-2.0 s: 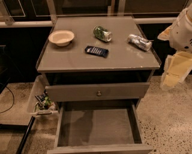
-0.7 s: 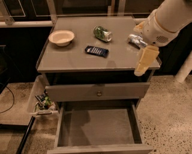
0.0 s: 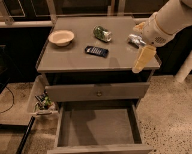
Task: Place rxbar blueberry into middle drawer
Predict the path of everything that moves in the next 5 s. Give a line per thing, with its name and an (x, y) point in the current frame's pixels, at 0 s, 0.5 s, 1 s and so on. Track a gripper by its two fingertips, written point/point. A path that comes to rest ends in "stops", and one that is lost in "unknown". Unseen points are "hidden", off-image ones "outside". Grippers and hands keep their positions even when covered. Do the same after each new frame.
robot gripper: (135, 71)/(133, 29) (126, 71)/(128, 33) (117, 72)/(122, 37) (108, 71)/(115, 40) (102, 68)/(109, 41) (99, 65)/(106, 41) (98, 64)/(106, 41) (97, 63)/(106, 40) (96, 61)/(104, 42) (96, 59)/(102, 44) (96, 57)/(100, 46)

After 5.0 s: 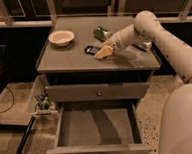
dark blue rxbar: (96, 52) (96, 52) (96, 52) (98, 52) (104, 51) (114, 57) (123, 72) (123, 82) (120, 90) (112, 105) (108, 114)
robot gripper: (96, 57)/(100, 46) (96, 56)/(98, 48) (96, 56)/(98, 48) (99, 56)/(101, 47) (106, 55)/(108, 45) (116, 63)/(117, 51) (124, 79)/(125, 65) (125, 89)/(125, 75) (121, 96)/(121, 83) (113, 111)/(113, 99) (109, 120)/(110, 108)

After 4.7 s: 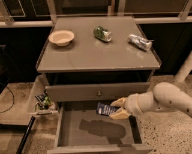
dark blue rxbar: (109, 111) (107, 116) (106, 118) (106, 119) (105, 120) (105, 122) (105, 124) (104, 125) (104, 125) stops
robot gripper: (110, 116)/(111, 104) (108, 121)/(109, 110) (107, 123)/(108, 113) (106, 124)/(107, 114) (106, 125)/(107, 115) (105, 127)/(106, 118) (105, 129)/(106, 119) (104, 129)/(105, 120) (104, 130)/(105, 119) (105, 134)/(107, 115) (110, 138)/(113, 111)

